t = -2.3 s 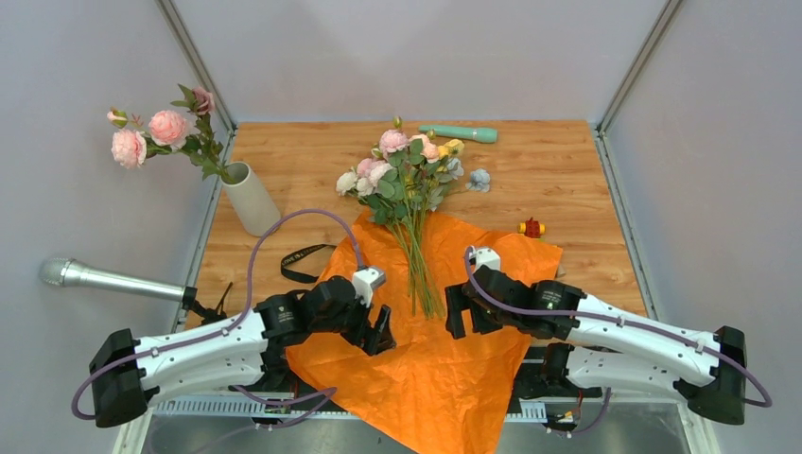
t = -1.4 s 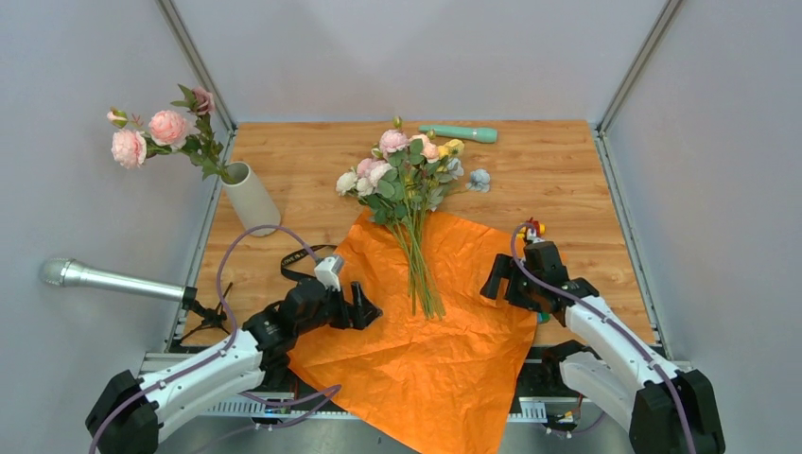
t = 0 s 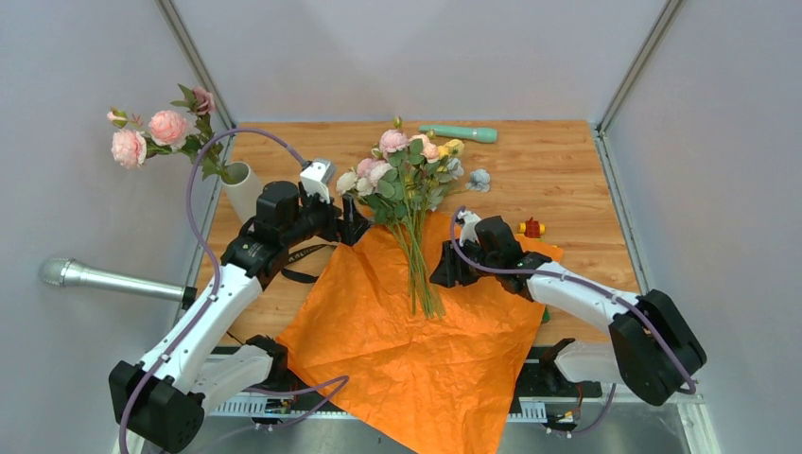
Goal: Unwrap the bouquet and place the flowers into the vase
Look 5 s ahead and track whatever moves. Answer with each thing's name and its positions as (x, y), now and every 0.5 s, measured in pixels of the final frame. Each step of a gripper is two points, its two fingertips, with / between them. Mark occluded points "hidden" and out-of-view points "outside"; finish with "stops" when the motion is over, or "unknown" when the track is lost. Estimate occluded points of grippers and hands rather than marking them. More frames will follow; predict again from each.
pale pink rose stem: (396, 188) (396, 188) (396, 188) (395, 185) (393, 181) (376, 170) (373, 163) (367, 166) (359, 171) (352, 170) (354, 148)
robot's left gripper: (342, 211)/(371, 222) (341, 210)/(370, 221) (341, 210)/(369, 222) (341, 212)/(369, 223) (341, 212)/(369, 223) (340, 212)/(368, 223) (338, 210)/(366, 222) (348, 210)/(373, 215) (361, 194)/(377, 193) (371, 194)/(375, 194) (373, 198)/(373, 198)
robot's right gripper: (430, 278)/(442, 274) (425, 281)/(433, 278) (426, 281)/(430, 280) (424, 281)/(425, 281) (424, 267)/(426, 266) (417, 258)/(418, 258) (420, 251)/(422, 250) (428, 255)/(429, 254) (424, 265)/(425, 264) (415, 277)/(416, 276) (416, 279)/(423, 271)

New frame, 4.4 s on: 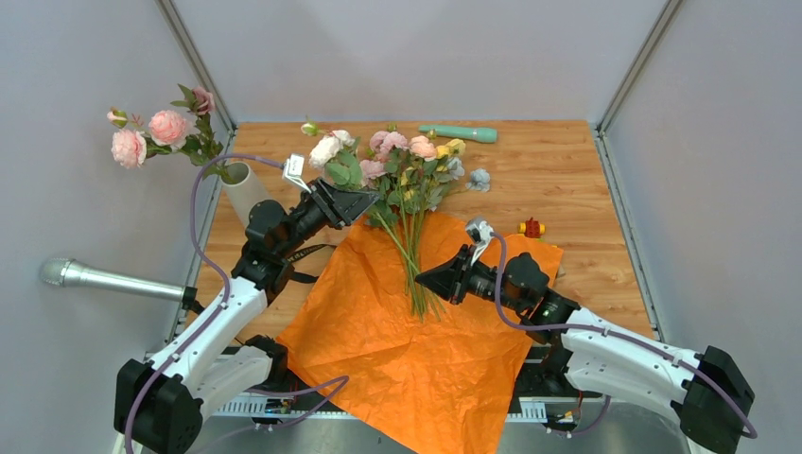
pale pink rose stem: (352, 174) (354, 152) (322, 113) (242, 62) (211, 54) (204, 62) (207, 80) (210, 97) (206, 103) (199, 104) (217, 106)
robot's left gripper: (369, 194)/(376, 193) (373, 197)/(373, 197) (335, 146)/(335, 146) (245, 105)/(245, 105) (211, 72)/(211, 72) (222, 97)/(222, 97) (227, 127)/(227, 127) (227, 139)/(227, 139) (222, 139)/(222, 139) (219, 139)/(219, 139) (219, 149)/(230, 146)
robot's right gripper: (416, 276)/(417, 275) (416, 278)/(419, 274) (431, 274)/(451, 257) (455, 275)/(478, 260) (458, 278)/(482, 264) (458, 281)/(482, 266) (458, 281)/(483, 267) (458, 282)/(482, 267) stops

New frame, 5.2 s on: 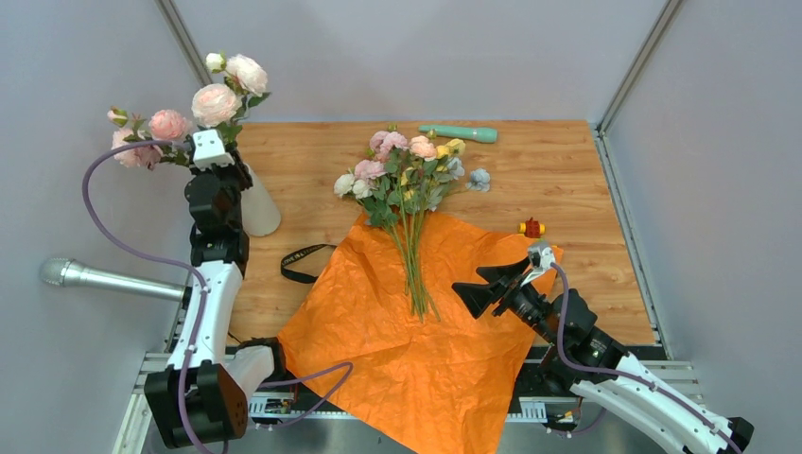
pale pink rose stem: (229, 109) (247, 119) (257, 123) stops
yellow flower stem: (427, 191) (427, 191) (427, 191) (427, 191) (427, 191) (427, 191) (427, 190) (429, 189) (435, 190) (447, 190) (435, 189)
peach rose stem: (421, 188) (421, 188) (421, 188) (421, 188) (421, 188) (421, 188) (421, 188) (422, 188) (431, 187) (448, 184) (433, 183)
robot's left gripper: (219, 155)/(235, 152) (221, 163)/(254, 158) (236, 182)/(271, 177) (289, 217)/(318, 218) (309, 225)/(334, 227) (310, 225)/(335, 227) (311, 225)/(335, 228) (311, 226)/(335, 228) (311, 226)/(335, 228) (313, 226)/(337, 229) (363, 250)/(384, 259)
robot's right gripper: (454, 285)/(476, 269) (454, 285)/(476, 269) (451, 284)/(474, 271) (425, 278)/(445, 273) (405, 271)/(421, 268) (411, 262)/(420, 261) (412, 259)/(416, 259) (418, 258)/(419, 258) (430, 254)/(431, 254) (453, 248)/(454, 248) (439, 246)/(440, 246)

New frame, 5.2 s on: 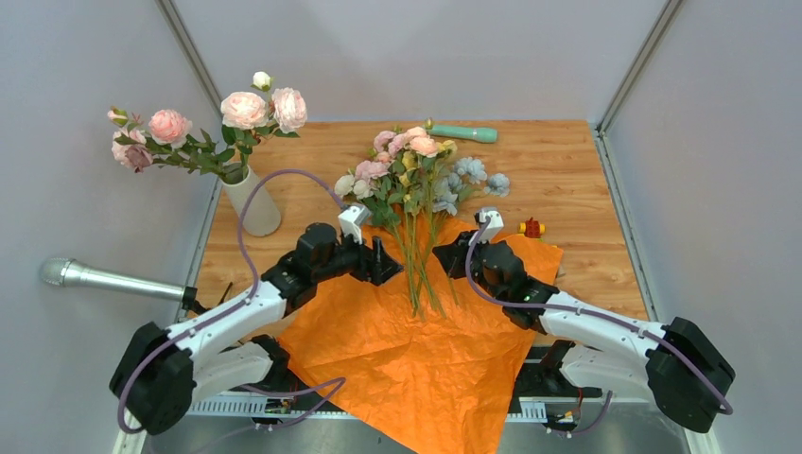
yellow flower stem: (426, 189) (424, 191) (426, 191) (438, 181) (438, 182) (436, 183) (435, 182) (451, 175) (514, 147) (478, 140) (426, 154)
peach rose stem: (421, 183) (416, 184) (415, 184) (424, 178) (424, 180) (420, 182) (419, 182) (424, 187) (428, 190) (436, 194) (439, 196)
mauve flower stem: (395, 192) (395, 192) (395, 192) (396, 192) (396, 192) (396, 192) (396, 192) (406, 192) stops
robot's left gripper: (381, 257)/(402, 266) (393, 246)/(417, 252) (407, 246)/(411, 246) (409, 247)/(409, 247) (408, 237)/(421, 238) (410, 229)/(427, 231) (410, 231)/(425, 234) (417, 234)/(417, 234) (417, 234)/(417, 234) (405, 212)/(432, 217) (418, 201)/(436, 211)
robot's right gripper: (435, 248)/(437, 247) (434, 250)/(435, 250) (439, 250)/(440, 250) (446, 235)/(447, 234) (444, 239)/(446, 238) (439, 241)/(441, 240) (438, 241)/(439, 241) (453, 237)/(454, 237) (493, 214)/(495, 213) (502, 221)/(503, 220) (466, 242)/(468, 241)

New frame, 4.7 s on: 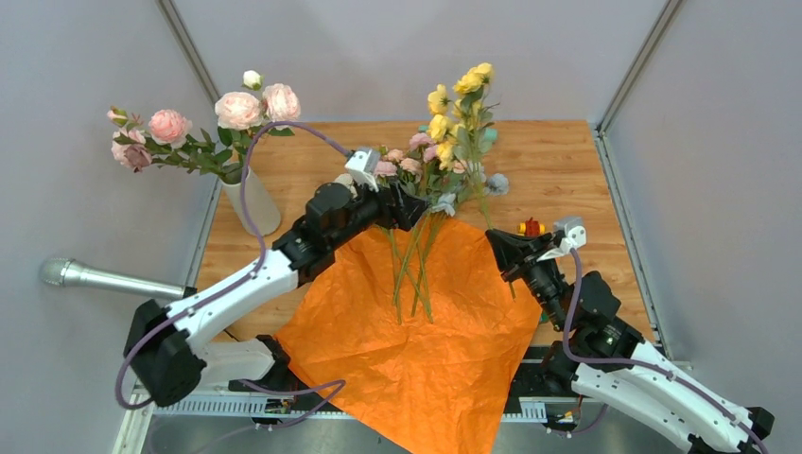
pale pink rose stem: (253, 122) (258, 123) (258, 123) (258, 123) (258, 123) (248, 122) (218, 131) (186, 165) (189, 181) (185, 176) (175, 171)
yellow flower stem: (466, 138) (404, 163) (395, 153) (409, 134) (431, 130) (352, 95) (289, 61) (249, 46) (230, 38) (224, 46) (236, 68)
robot's left gripper: (406, 195)/(431, 202) (425, 209)/(442, 217) (432, 214)/(442, 217) (443, 216)/(443, 216) (408, 210)/(408, 210) (331, 170)/(331, 170) (272, 136)/(272, 136) (252, 124)/(252, 124) (241, 107)/(241, 107) (230, 117)/(230, 117) (232, 137)/(237, 137)
robot's right gripper: (489, 231)/(490, 230) (456, 249)/(457, 248) (453, 253)/(454, 252) (453, 256)/(455, 254) (451, 261)/(478, 242) (456, 266)/(484, 249) (459, 269)/(487, 253) (457, 274)/(485, 259) (456, 276)/(484, 261) stops

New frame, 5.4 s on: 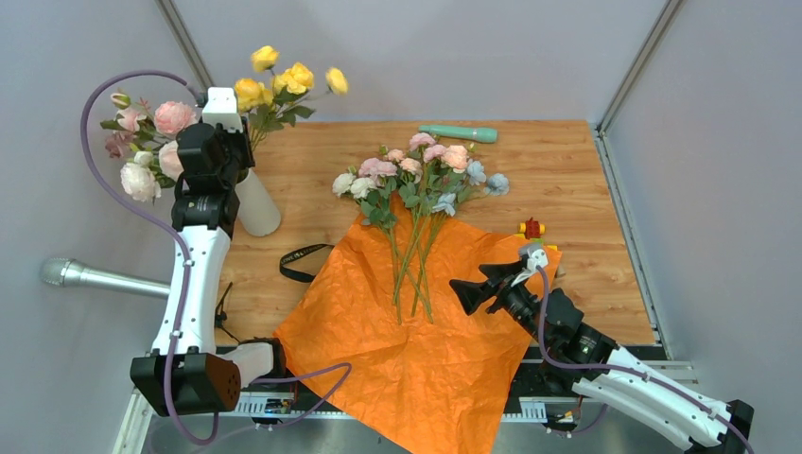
peach rose stem: (440, 196) (440, 196) (440, 196) (440, 196) (440, 196) (440, 196) (440, 196) (439, 195) (432, 193) (434, 187) (440, 177)
robot's left gripper: (230, 136)/(244, 136) (230, 134)/(259, 134) (232, 121)/(270, 124) (282, 141)/(316, 150) (341, 200)/(368, 212) (337, 200)/(364, 213) stops
robot's right gripper: (451, 281)/(479, 266) (450, 282)/(477, 267) (449, 283)/(476, 268) (449, 284)/(478, 272) (449, 265)/(479, 263) (425, 242)/(446, 243) (415, 234)/(429, 235) (417, 233)/(425, 234) (419, 233)/(421, 234) (424, 226)/(425, 226) (434, 225)/(435, 226)

